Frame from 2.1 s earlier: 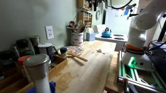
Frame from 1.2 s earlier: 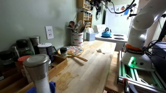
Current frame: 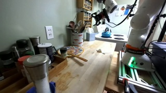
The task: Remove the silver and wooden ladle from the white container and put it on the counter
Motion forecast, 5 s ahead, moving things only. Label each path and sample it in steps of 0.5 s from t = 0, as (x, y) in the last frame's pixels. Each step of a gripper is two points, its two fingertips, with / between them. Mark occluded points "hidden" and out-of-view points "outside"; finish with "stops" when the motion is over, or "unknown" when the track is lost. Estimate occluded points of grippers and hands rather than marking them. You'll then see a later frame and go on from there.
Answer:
silver and wooden ladle: (78, 32) (78, 32) (78, 32) (78, 32) (78, 32) (79, 31) (80, 30) (80, 28) (81, 25) (81, 22) (82, 17)
gripper: (93, 26)/(90, 19) (92, 26)/(89, 20) (90, 26)/(88, 20) (89, 24)/(89, 17) (88, 23)/(88, 16) (87, 21)/(87, 14) (86, 19)/(86, 15) (85, 17)/(85, 16) (86, 13)/(86, 13) (86, 7)/(87, 6) (87, 3)/(88, 2)

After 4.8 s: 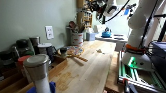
silver and wooden ladle: (82, 20) (82, 14) (86, 11) (90, 15) (94, 20) (99, 26) (102, 29) (104, 33) (104, 34) (104, 36) (105, 39)
gripper: (87, 4)/(87, 3) outside outside outside (93, 7)/(93, 6) (94, 16)/(94, 15) (96, 23)/(96, 23) (98, 30)/(98, 30) (98, 31)/(98, 31) (98, 33)/(98, 33) (98, 36)/(97, 36)

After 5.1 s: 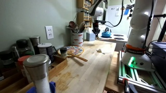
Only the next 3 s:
silver and wooden ladle: (105, 39) (104, 41) (103, 43) (102, 43) stops
gripper: (98, 37)/(97, 37) (97, 39)/(96, 39) (95, 41)/(95, 41) (95, 41)/(94, 41) (96, 39)/(92, 38) (100, 32)/(95, 31) (101, 25)/(97, 24)

